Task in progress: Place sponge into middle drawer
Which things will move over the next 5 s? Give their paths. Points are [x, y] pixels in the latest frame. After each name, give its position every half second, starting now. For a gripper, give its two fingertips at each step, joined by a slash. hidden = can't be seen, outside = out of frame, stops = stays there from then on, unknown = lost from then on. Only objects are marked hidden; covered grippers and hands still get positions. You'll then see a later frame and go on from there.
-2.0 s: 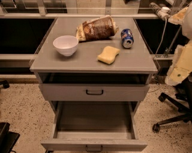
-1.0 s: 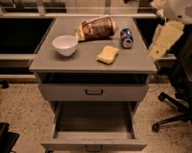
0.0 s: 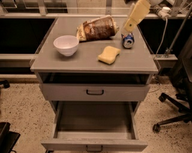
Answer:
robot gripper: [124, 33]/[124, 25] [122, 42]/[122, 34] [117, 52]/[117, 46] [115, 56]/[116, 50] [113, 58]/[114, 52] [99, 63]/[102, 55] [100, 63]/[101, 56] [104, 65]/[105, 58] [105, 66]/[106, 58] [105, 64]/[107, 59] [106, 64]/[107, 59]

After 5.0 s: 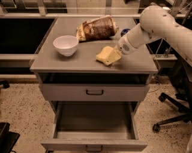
yellow sponge: [107, 55] [107, 55] [110, 59] [115, 69] [118, 78] [121, 88] [124, 110] [124, 120] [121, 121] [116, 120] [111, 123]
robot gripper: [106, 64]/[107, 59] [106, 64]/[107, 60] [109, 68]/[110, 64] [114, 79]/[113, 74] [116, 88]/[116, 82] [118, 98]/[118, 92] [120, 118]/[119, 113] [120, 127]/[120, 122] [117, 127]/[117, 123] [112, 124]/[112, 121] [107, 127]/[107, 123]

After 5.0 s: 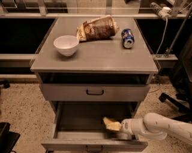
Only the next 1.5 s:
yellow sponge: [111, 123] [110, 123] [110, 123] [110, 131]

